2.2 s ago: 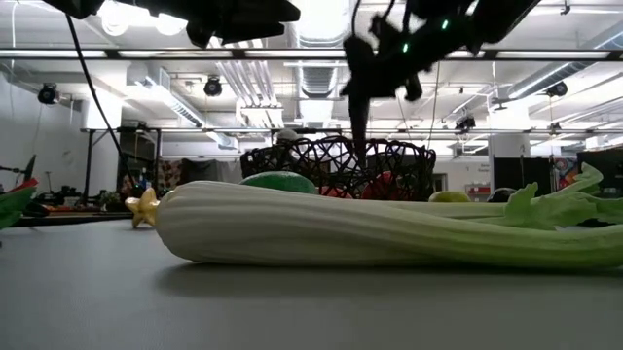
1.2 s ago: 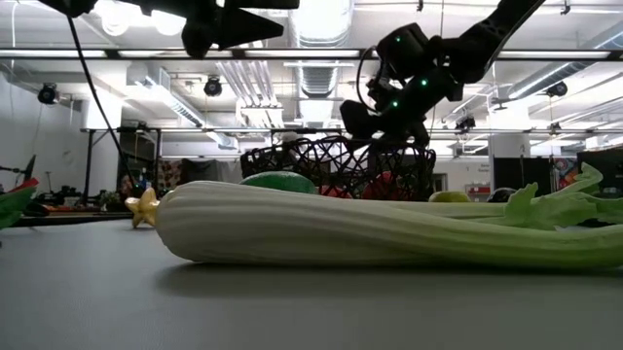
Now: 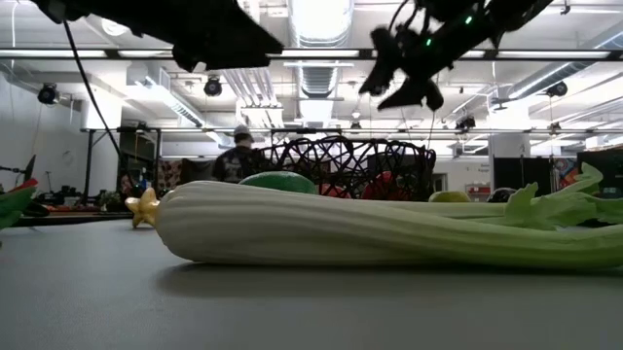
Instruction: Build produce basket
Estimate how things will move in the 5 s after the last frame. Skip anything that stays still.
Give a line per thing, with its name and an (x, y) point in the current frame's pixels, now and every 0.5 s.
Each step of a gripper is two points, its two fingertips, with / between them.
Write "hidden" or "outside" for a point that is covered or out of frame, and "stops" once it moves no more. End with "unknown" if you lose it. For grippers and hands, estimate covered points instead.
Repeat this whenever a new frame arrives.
yellow starfruit: (144, 208) (144, 208) (143, 207) (137, 206) (130, 208) (130, 208) (133, 207) (171, 148) (208, 88) (245, 29) (264, 21)
robot's left gripper: (265, 60)/(275, 50) (197, 133)/(216, 132) (154, 183)/(176, 190) (154, 198)/(168, 203) (153, 179)/(162, 182) (126, 191)/(142, 198) (139, 196)/(140, 197) (168, 149)/(169, 149) (218, 58)/(218, 58) (233, 14)/(233, 13) (253, 9)/(253, 9)
robot's right gripper: (360, 92)/(375, 106) (359, 29)/(367, 52) (355, 31)/(363, 54) (354, 32)/(363, 55) (355, 34)/(363, 56) (357, 39)/(365, 61) (357, 40)/(366, 62) (359, 49)/(367, 70) (320, 51)/(328, 72) outside/(302, 22) outside/(300, 13)

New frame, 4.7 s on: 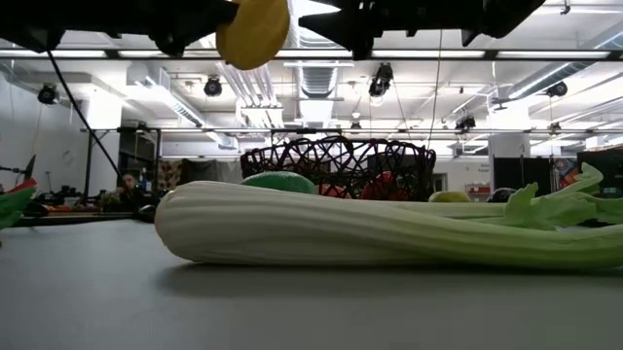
yellow starfruit: (253, 27) (272, 17) (278, 15) (304, 76) (329, 137) (319, 161) (310, 184) (308, 189) stops
robot's left gripper: (240, 11)/(240, 10) outside (263, 0)/outside (261, 13)/outside (239, 10)/outside (237, 6)/outside (238, 5)/outside (239, 9)/outside outside (237, 18)/outside (253, 101)/(227, 83)
robot's right gripper: outside/(302, 21) outside/(300, 14) outside/(301, 8) (302, 6)/(302, 17) (333, 117)/(339, 123) (309, 137)/(317, 142) (287, 151)/(304, 158) (304, 107)/(320, 117) (349, 29)/(351, 49) outside/(381, 14) outside/(437, 30)

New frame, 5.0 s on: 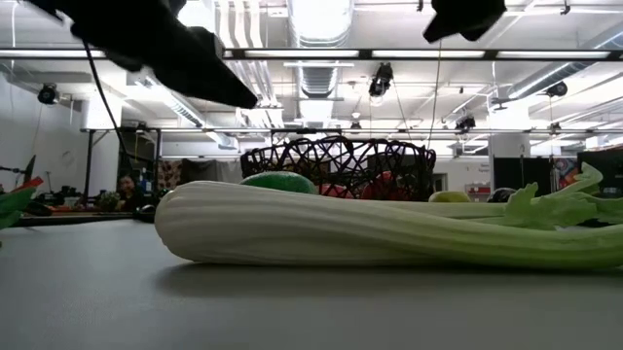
green avocado: (277, 193) (277, 192) (275, 190) (281, 95) (288, 2) (301, 0) (304, 1) (317, 31) (332, 111) (338, 173) (338, 187)
robot's left gripper: (253, 101)/(227, 83) (281, 174)/(262, 177) (279, 193)/(264, 195) (287, 102)/(277, 99) outside outside outside outside outside outside outside
robot's right gripper: outside/(437, 30) (463, 3)/(436, 39) (452, 10)/(429, 41) outside outside outside outside outside (332, 90)/(343, 102) (329, 148)/(341, 157) (333, 161)/(351, 171)

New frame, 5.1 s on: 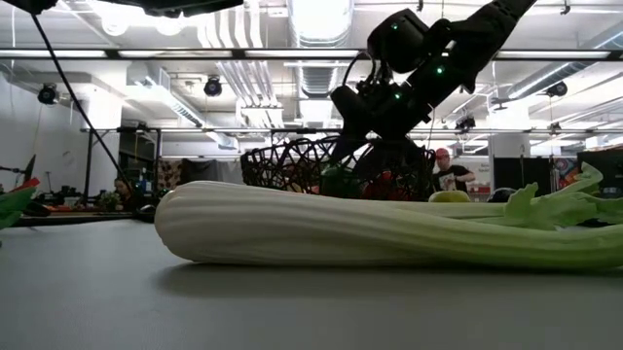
orange carrot with green leaves: (8, 208) (8, 208) (8, 208) (8, 208) (9, 210) (13, 213) (33, 203) (99, 155) (166, 106) (233, 57) (272, 42)
robot's left gripper: outside (238, 6)/outside (157, 149)/(170, 112) outside outside outside outside (132, 139)/(131, 137) outside (247, 16)/(250, 9) (283, 35)/(287, 27)
robot's right gripper: (334, 161)/(352, 171) (336, 122)/(352, 135) (340, 76)/(350, 92) (341, 82)/(351, 96) (342, 83)/(351, 96) (342, 83)/(352, 97) (342, 78)/(351, 92) (332, 40)/(336, 59) outside/(285, 17) outside outside/(281, 13)

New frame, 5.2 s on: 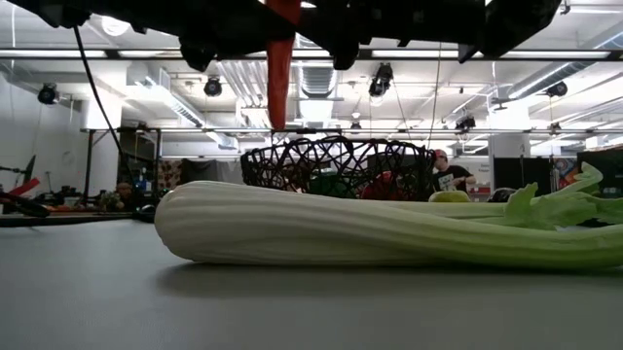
orange carrot with green leaves: (280, 45) (280, 47) (300, 50) (337, 89) (349, 130) (355, 169) (354, 177) stops
robot's left gripper: (284, 38)/(288, 31) (282, 42)/(288, 30) (271, 44)/(278, 29) (263, 39)/(271, 26) (262, 41)/(271, 28) (263, 42)/(271, 29) (262, 43)/(271, 30) (262, 43)/(271, 30) (262, 43)/(271, 30) (262, 46)/(270, 35) (262, 47)/(270, 35)
robot's right gripper: outside/(280, 12) outside/(280, 9) (290, 5)/(293, 17) (333, 65)/(341, 69) (341, 129)/(350, 131) (345, 145)/(361, 147) (349, 132)/(369, 135) (399, 111)/(418, 117) (463, 159)/(494, 153) (485, 197)/(513, 183) (493, 207)/(520, 196)

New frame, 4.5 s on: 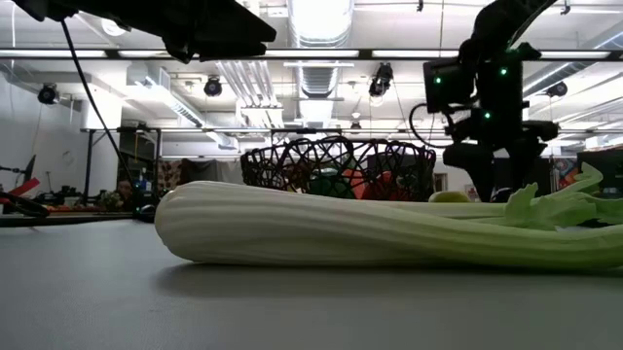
dark round mangosteen: (504, 203) (504, 203) (494, 187) (445, 106) (406, 37) (384, 0) (375, 0) (366, 0) (357, 14) (345, 97) (342, 125)
robot's left gripper: (262, 46)/(270, 35) (262, 47)/(270, 35) (262, 47)/(270, 35) (264, 35)/(273, 19) outside outside outside outside (331, 21)/(345, 11) (322, 101)/(338, 93) (320, 124)/(337, 116)
robot's right gripper: (485, 197)/(513, 183) (493, 207)/(520, 196) (502, 209)/(519, 201) (449, 115)/(466, 117) outside outside outside outside outside/(372, 21) (398, 9)/(406, 41) (396, 18)/(405, 48)

